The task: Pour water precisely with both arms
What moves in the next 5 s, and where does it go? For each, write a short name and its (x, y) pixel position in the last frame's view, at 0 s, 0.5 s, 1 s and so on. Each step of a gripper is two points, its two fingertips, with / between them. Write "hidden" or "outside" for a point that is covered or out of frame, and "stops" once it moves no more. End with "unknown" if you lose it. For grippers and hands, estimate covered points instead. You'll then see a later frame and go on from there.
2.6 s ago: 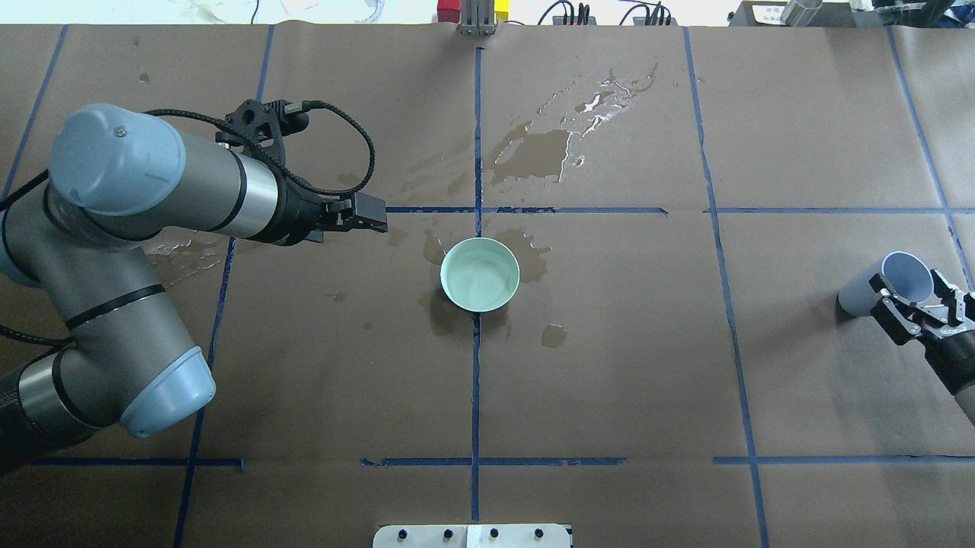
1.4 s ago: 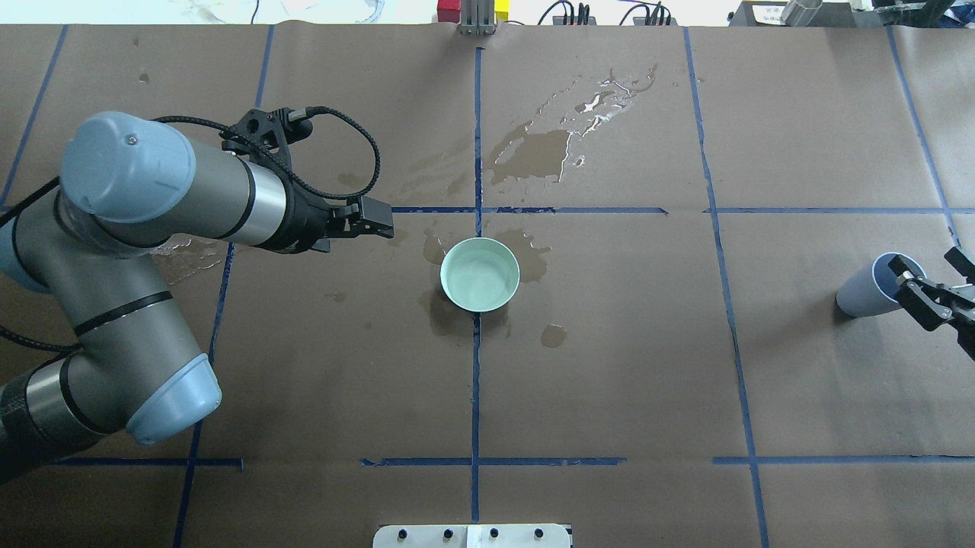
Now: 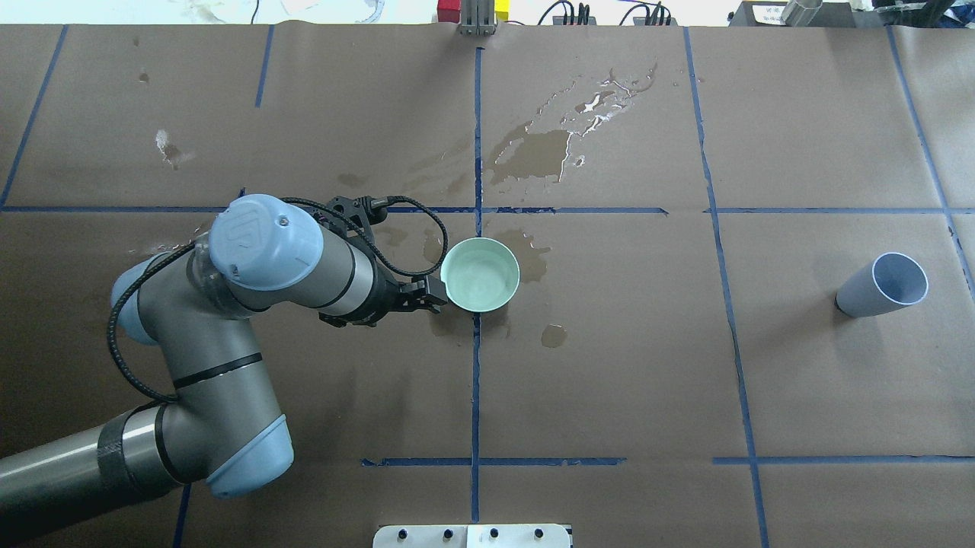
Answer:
light green bowl: (480, 274) (480, 274) (480, 274) (480, 274) (480, 274) (467, 269) (452, 264) (438, 260) (370, 255) (293, 251) (214, 249)
robot's left gripper: (378, 317)/(436, 305) (400, 311)/(457, 299) (401, 299)/(455, 286) (404, 295)/(454, 281) (417, 294)/(450, 285) (437, 292)/(445, 290) (441, 285)/(442, 285) (410, 272)/(411, 272) (348, 263)/(349, 262) (268, 255)/(269, 254) (183, 258)/(184, 258)

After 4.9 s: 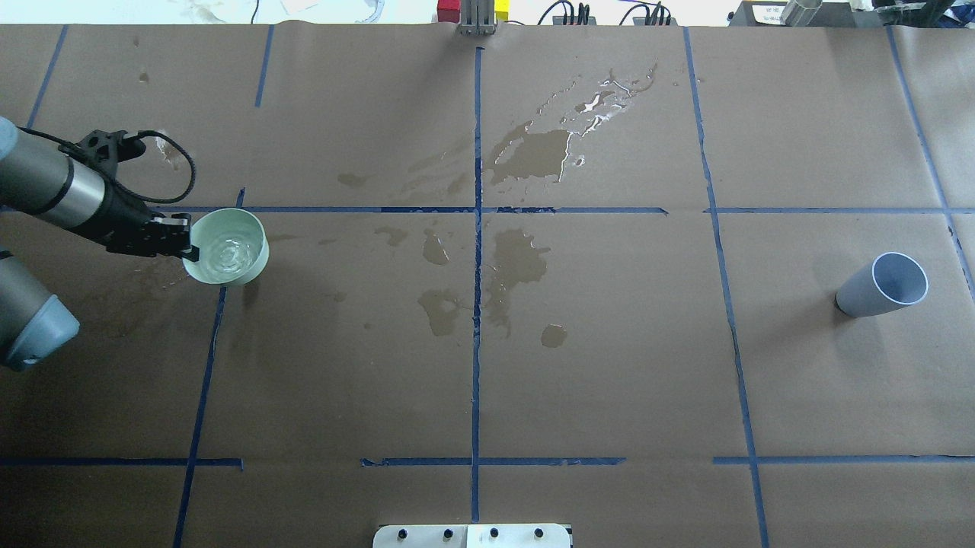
light green bowl: (226, 247) (147, 261) (102, 272) (87, 283) stops
robot's left gripper: (195, 257)/(196, 257) (111, 266)/(112, 265) (69, 277)/(71, 277) (54, 286)/(56, 286) (42, 288)/(59, 288) outside/(33, 252) outside outside outside outside outside

